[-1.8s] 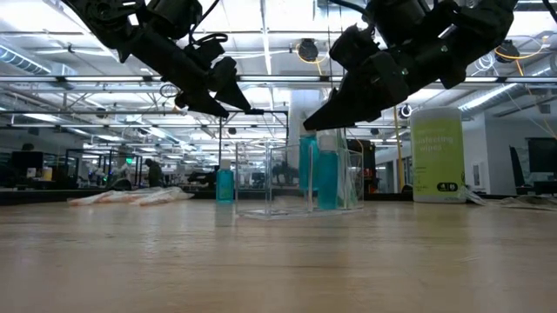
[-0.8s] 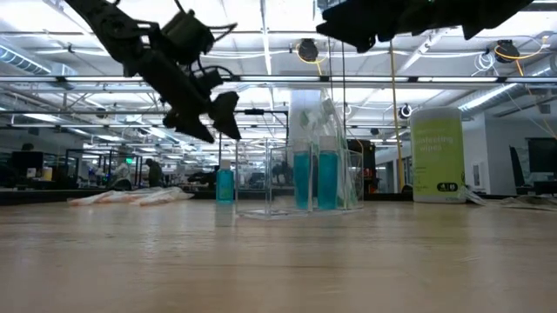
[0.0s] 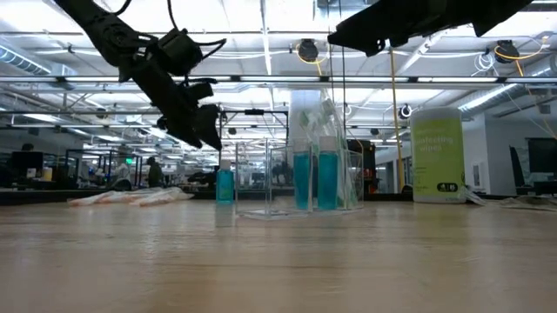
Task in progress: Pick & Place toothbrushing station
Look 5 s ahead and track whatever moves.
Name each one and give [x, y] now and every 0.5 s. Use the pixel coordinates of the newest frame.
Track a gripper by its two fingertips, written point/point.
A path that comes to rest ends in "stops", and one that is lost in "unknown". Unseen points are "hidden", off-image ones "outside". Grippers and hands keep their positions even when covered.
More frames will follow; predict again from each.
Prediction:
robot's left gripper: [204, 146]/[222, 148] [216, 142]/[226, 130] [218, 141]/[227, 129] [220, 141]/[229, 128] [221, 141]/[231, 126] [217, 142]/[226, 142] [218, 138]/[228, 136] [224, 164]/[231, 165] stops
robot's right gripper: [336, 26]/[329, 35] [374, 27]/[367, 37] [416, 51]/[410, 62] [428, 69]/[425, 76] [424, 84]/[422, 88] [424, 88]/[423, 92] stops

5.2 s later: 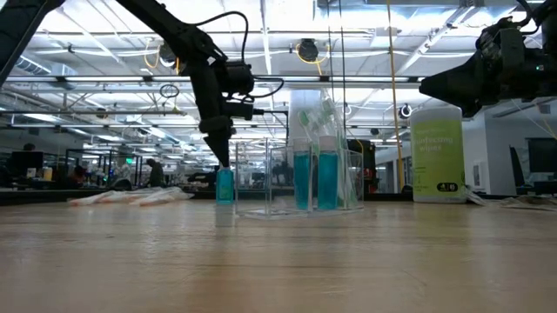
small blue mouthwash bottle: [225, 183] [225, 183] [225, 183] [225, 182] [225, 181] [229, 165] [240, 113] [240, 57] [253, 19] [274, 15] [296, 83]
robot's left gripper: [228, 167]/[227, 168] [227, 172]/[226, 173] [226, 171]/[224, 174] [229, 171]/[228, 173] [228, 171]/[227, 173] [234, 154]/[233, 155] [241, 102]/[241, 101] [239, 48]/[238, 43] [250, 13]/[248, 3] [270, 7]/outside [295, 70]/[293, 65]

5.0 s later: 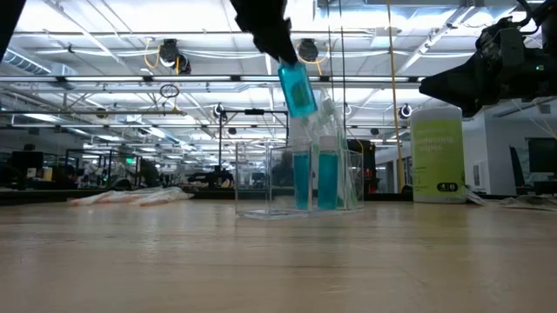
small blue mouthwash bottle: [296, 83] [298, 97] [300, 110] [302, 123] [302, 151] [309, 166] [312, 170] stops
robot's left gripper: [295, 70]/[293, 65] [297, 98]/[295, 94] [302, 96]/[300, 91] [303, 106]/[300, 102] [305, 131]/[302, 128] [308, 150]/[306, 148] [308, 151]/[305, 148] [308, 124]/[303, 118] [283, 40]/[279, 25] [231, 79]/[234, 70] [179, 71]/[181, 59]

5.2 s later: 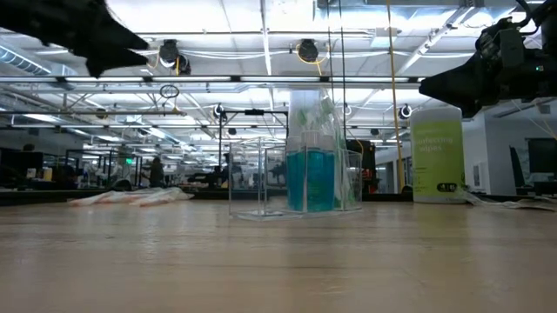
wrapped orange toothbrush: [92, 199] [92, 199] [92, 199] [92, 199] [92, 199] [92, 199] [91, 199] [92, 194] [119, 171] [162, 123] [185, 78]
robot's left gripper: [150, 62]/[150, 48] [106, 114]/[121, 102] [104, 148]/[125, 141] [109, 176]/[131, 172] [98, 194]/[120, 192] [96, 201]/[118, 201] [104, 200]/[113, 200] [110, 197]/[113, 197] [136, 151]/[140, 150] [170, 99]/[172, 98] [195, 41]/[195, 39]

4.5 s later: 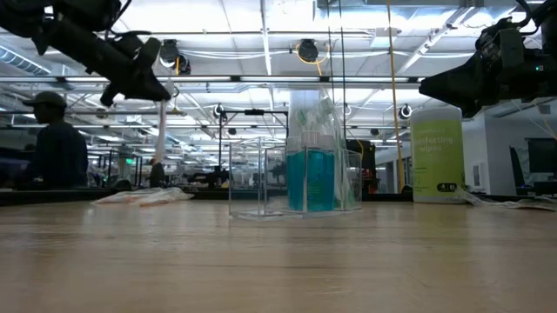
wrapped orange toothbrush: [162, 123] [185, 78] [211, 43] [248, 54] [257, 75] [260, 104] [261, 126] [262, 131] [262, 127] [262, 135] [263, 144]
robot's left gripper: [170, 99]/[172, 98] [195, 41]/[195, 39] [214, 5]/[214, 4] [246, 7]/[246, 5] [257, 36]/[257, 32] [263, 54]/[263, 52] [266, 87]/[266, 86] [267, 79]/[268, 73] [265, 91]/[267, 87] [264, 92]/[266, 88] [262, 95]/[267, 84]

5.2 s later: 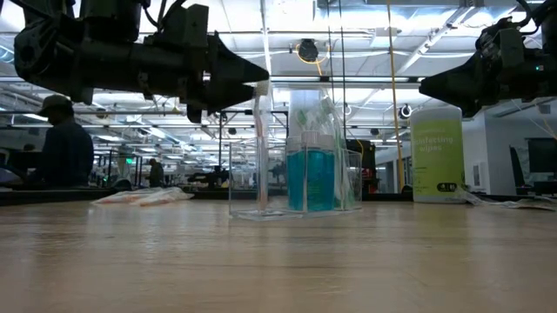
wrapped orange toothbrush: [124, 197] [124, 197] [124, 197] [124, 197] [124, 197] [124, 197] [124, 197] [123, 197] [121, 198] [124, 190] [135, 168]
robot's left gripper: [262, 90]/[268, 74] [250, 50]/[260, 34] [177, 65]/[197, 62] [148, 142]/[168, 139] [146, 173]/[165, 174] [138, 194]/[156, 197] [142, 196]/[148, 197] [144, 198]/[145, 199] [142, 199]/[149, 201] [144, 203]/[148, 204] [148, 192]/[148, 192]

